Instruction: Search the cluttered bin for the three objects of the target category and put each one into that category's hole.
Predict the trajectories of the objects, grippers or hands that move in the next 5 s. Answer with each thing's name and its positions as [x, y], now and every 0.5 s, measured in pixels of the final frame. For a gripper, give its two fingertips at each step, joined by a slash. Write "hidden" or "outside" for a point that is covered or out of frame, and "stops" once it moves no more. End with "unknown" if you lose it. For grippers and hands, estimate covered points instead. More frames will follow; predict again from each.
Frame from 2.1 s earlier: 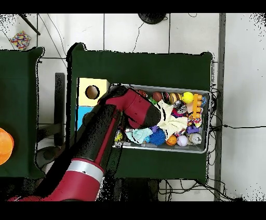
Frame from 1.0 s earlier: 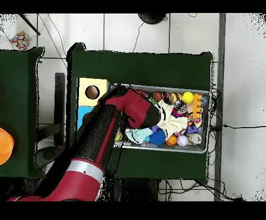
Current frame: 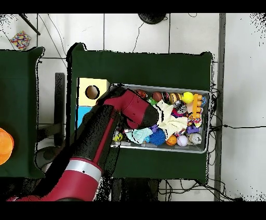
gripper: [117, 128]/[115, 120] [116, 129]/[114, 122] [117, 132]/[115, 124] [117, 129]/[116, 126] [117, 128]/[117, 128] [117, 127]/[117, 127] [111, 125]/[111, 125] [115, 125]/[115, 125] [119, 125]/[119, 125] stops

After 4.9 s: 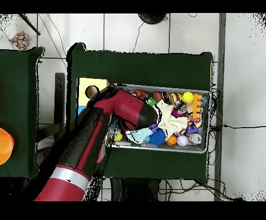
gripper: [119, 125]/[119, 125] [119, 124]/[119, 124] [120, 123]/[120, 123] [120, 124]/[120, 124] [120, 123]/[120, 123] [119, 124]/[119, 123] [119, 127]/[118, 120] [119, 128]/[117, 120] [118, 128]/[116, 120] [119, 130]/[117, 122] [119, 130]/[117, 122]

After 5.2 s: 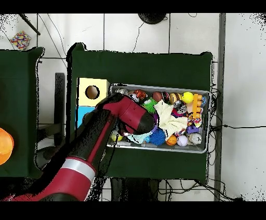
gripper: [119, 130]/[118, 122] [121, 127]/[121, 124] [121, 126]/[121, 126] [121, 126]/[121, 126] [122, 129]/[121, 122] [121, 129]/[120, 121] [117, 128]/[116, 120] [115, 127]/[113, 119] [111, 127]/[109, 119] [113, 131]/[110, 124] [115, 133]/[113, 126]

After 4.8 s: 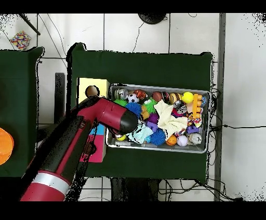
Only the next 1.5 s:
gripper: [113, 133]/[111, 125] [118, 134]/[115, 126] [122, 135]/[119, 127] [123, 135]/[121, 128]

